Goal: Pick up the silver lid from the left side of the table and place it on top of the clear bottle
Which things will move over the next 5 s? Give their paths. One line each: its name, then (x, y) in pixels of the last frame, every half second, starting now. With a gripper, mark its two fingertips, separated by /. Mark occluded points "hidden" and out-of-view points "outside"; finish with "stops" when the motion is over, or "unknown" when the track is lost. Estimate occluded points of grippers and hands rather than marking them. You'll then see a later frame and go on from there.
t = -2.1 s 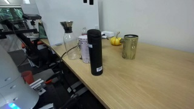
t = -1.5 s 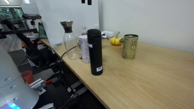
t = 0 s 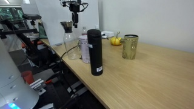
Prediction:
small clear plastic bottle: (85, 37) (85, 37) (85, 37) (86, 37) (86, 37) (86, 37) (87, 37) (88, 37) (90, 36) (92, 36) (93, 36)
gripper: (76, 28)/(74, 26) (77, 34)/(76, 32) (78, 38)/(77, 35) (80, 38)/(78, 36) (81, 40)/(78, 38) (82, 40)/(79, 38) (83, 40)/(80, 39) (85, 40)/(82, 39) (86, 40)/(85, 40) (87, 41)/(86, 41) (90, 43)/(90, 43)

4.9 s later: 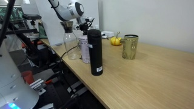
gripper: (89, 42)/(89, 42) (87, 42)/(86, 42) (80, 38)/(76, 36) (81, 41)/(76, 39) (81, 42)/(79, 39) (82, 43)/(80, 40) (82, 44)/(80, 41) (82, 45)/(81, 43) (83, 46)/(82, 44) (85, 46)/(84, 44) (87, 47)/(86, 45)

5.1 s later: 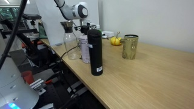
gripper: (87, 47)/(86, 45) (86, 46)/(84, 44) (84, 46)/(83, 44) (85, 45)/(83, 44) (83, 44)/(82, 43) (84, 45)/(81, 43) (84, 46)/(81, 44) (84, 46)/(81, 45) (84, 46)/(82, 45) (85, 46)/(82, 45) (85, 46)/(83, 45)

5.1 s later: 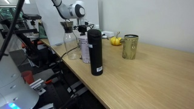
silver lid: hidden hidden hidden hidden hidden (84, 28) (83, 21) (83, 12) (78, 6) (71, 10) (67, 16)
gripper: (85, 46)/(83, 45) (85, 46)/(84, 45) (85, 45)/(84, 45) (85, 45)/(84, 45) (85, 40)/(85, 40) (84, 30)/(84, 30) (82, 18)/(82, 18) (83, 9)/(82, 9) (78, 2)/(78, 2) (70, 5)/(70, 5) (66, 14)/(66, 14)

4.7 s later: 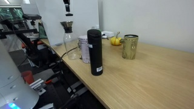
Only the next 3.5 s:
silver lid: (69, 15) (64, 18) (70, 21) (72, 22) (70, 23) stops
clear glass carafe: (70, 41) (70, 41) (73, 41) stops
gripper: (69, 11)/(69, 11) (64, 15)/(64, 15) (71, 21)/(71, 21) (73, 22)/(73, 22) (69, 23)/(70, 22) (68, 22)/(70, 21) (69, 15)/(72, 15) (69, 15)/(72, 14)

